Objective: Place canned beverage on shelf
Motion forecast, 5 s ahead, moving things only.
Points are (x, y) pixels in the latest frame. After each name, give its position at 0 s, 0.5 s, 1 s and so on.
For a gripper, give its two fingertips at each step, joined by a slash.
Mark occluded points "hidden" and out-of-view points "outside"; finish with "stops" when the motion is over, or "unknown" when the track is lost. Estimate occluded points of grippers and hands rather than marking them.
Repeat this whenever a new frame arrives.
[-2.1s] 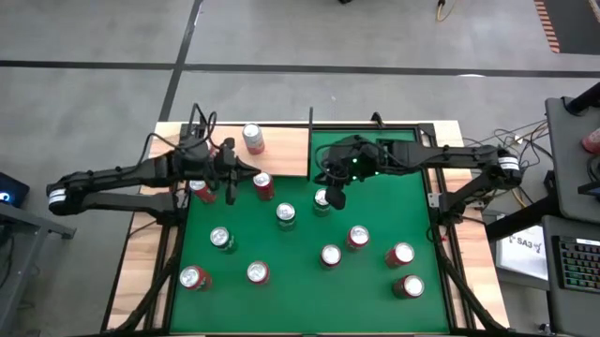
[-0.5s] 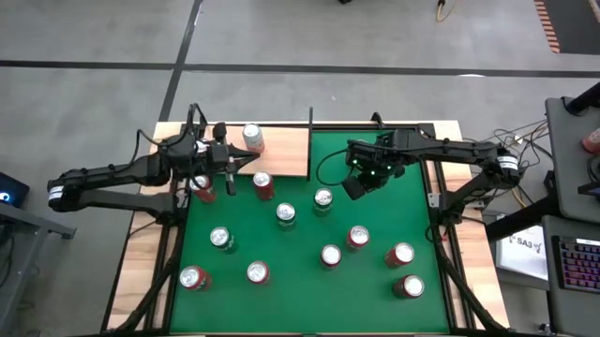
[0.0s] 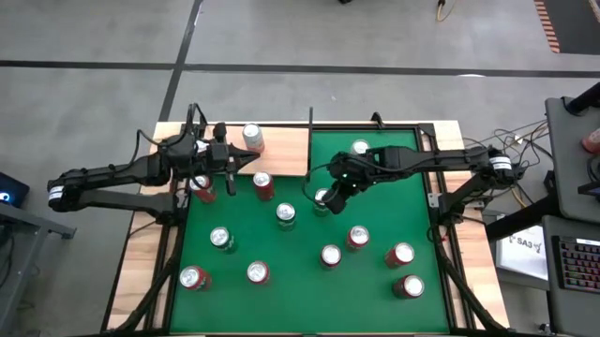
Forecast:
green soda can: (322, 202) (322, 202) (322, 202) hidden hidden (309, 197) (298, 186) (294, 175) (289, 165) stops
robot's left gripper: (260, 154)/(260, 154) (261, 155)/(261, 155) (262, 154)/(262, 154) (262, 154)/(262, 154) (264, 155)/(264, 155) (264, 155)/(264, 155) (256, 148)/(256, 148) (247, 146)/(247, 146) stops
robot's right gripper: (330, 192)/(330, 192) (328, 196)/(329, 191) (319, 210)/(322, 186) (320, 215)/(322, 191) (320, 212)/(323, 195) (315, 202)/(317, 183) (296, 190)/(298, 170) (279, 164)/(282, 144) (285, 155)/(287, 138) (289, 162)/(291, 146) (291, 164)/(292, 148)

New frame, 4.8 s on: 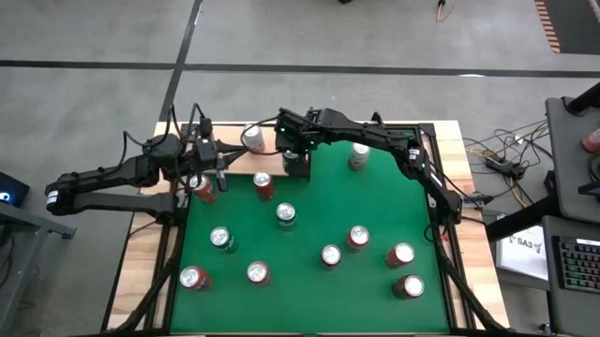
robot's right gripper: (291, 163)/(292, 146) (290, 165)/(291, 149) (291, 164)/(292, 143) (288, 160)/(291, 139) (286, 152)/(291, 131) (280, 173)/(283, 160) (292, 167)/(292, 167) (291, 159)/(291, 159) (291, 153)/(291, 153) (289, 156)/(290, 156) (291, 146)/(291, 145)

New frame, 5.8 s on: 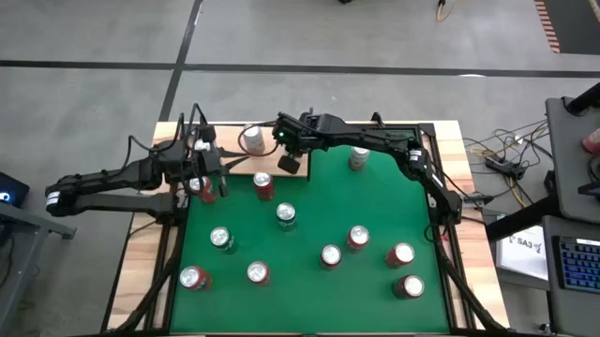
green soda can: (294, 148) (294, 146) (294, 144) (294, 143) (295, 143) (295, 142) (295, 140) (296, 139) (297, 136) stops
robot's right gripper: (291, 146)/(291, 146) (281, 145)/(281, 144) (284, 144)/(284, 144) (286, 141)/(286, 141) (283, 144)/(283, 144) (294, 148)/(294, 148) (292, 142)/(293, 142) (285, 138)/(286, 138) (289, 136)/(289, 136) (290, 133)/(290, 133) (292, 139)/(293, 139)

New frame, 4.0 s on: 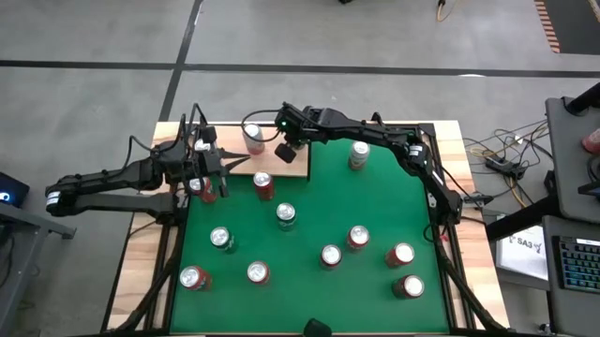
robot's left gripper: (250, 156)/(250, 156) (250, 156)/(250, 156) (250, 156)/(250, 156) (253, 162)/(253, 162) (279, 157)/(279, 157) (295, 146)/(295, 146) (298, 139)/(298, 139) (300, 135)/(300, 135) (298, 132)/(298, 132) (289, 124)/(289, 124) (286, 122)/(286, 122)
robot's right gripper: (289, 136)/(289, 136) (290, 133)/(290, 133) (292, 139)/(293, 139) (310, 155)/(310, 155) (324, 163)/(324, 163) (329, 160)/(329, 160) stops

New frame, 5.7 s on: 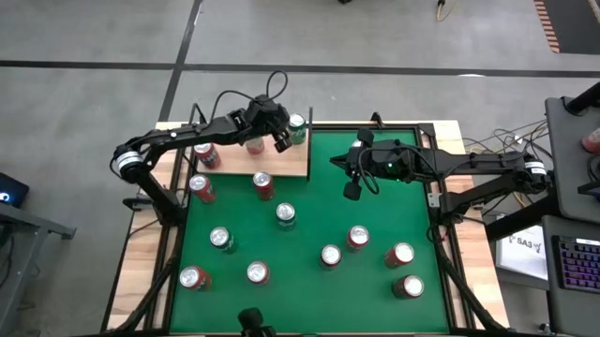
robot's left gripper: (287, 121)/(287, 121) (287, 122)/(287, 122) (289, 124)/(289, 124) (290, 125)/(290, 125) (290, 126)/(290, 126) (288, 128)/(288, 128) (288, 134)/(288, 134) (271, 165)/(271, 165) (256, 183)/(257, 185) (256, 173)/(258, 191) (260, 165)/(262, 188)

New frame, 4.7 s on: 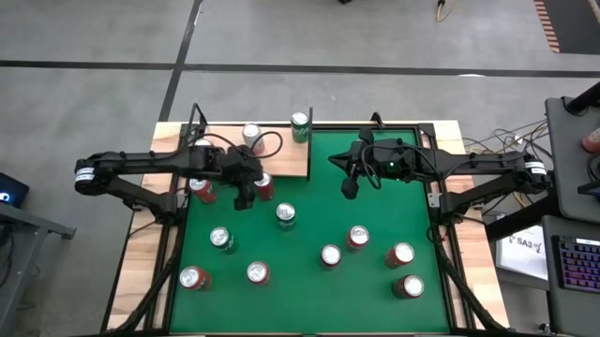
red soda can: (263, 186) (263, 186) (263, 186) (264, 186) (264, 184) (265, 183) (267, 179) (274, 165) (280, 157) stops
robot's left gripper: (257, 171)/(259, 193) (260, 165)/(263, 187) (263, 169)/(266, 191) (263, 172)/(267, 193) (264, 175)/(266, 190) (263, 172)/(266, 188) (266, 164)/(268, 182) (273, 149)/(275, 167) (281, 142)/(282, 159) stops

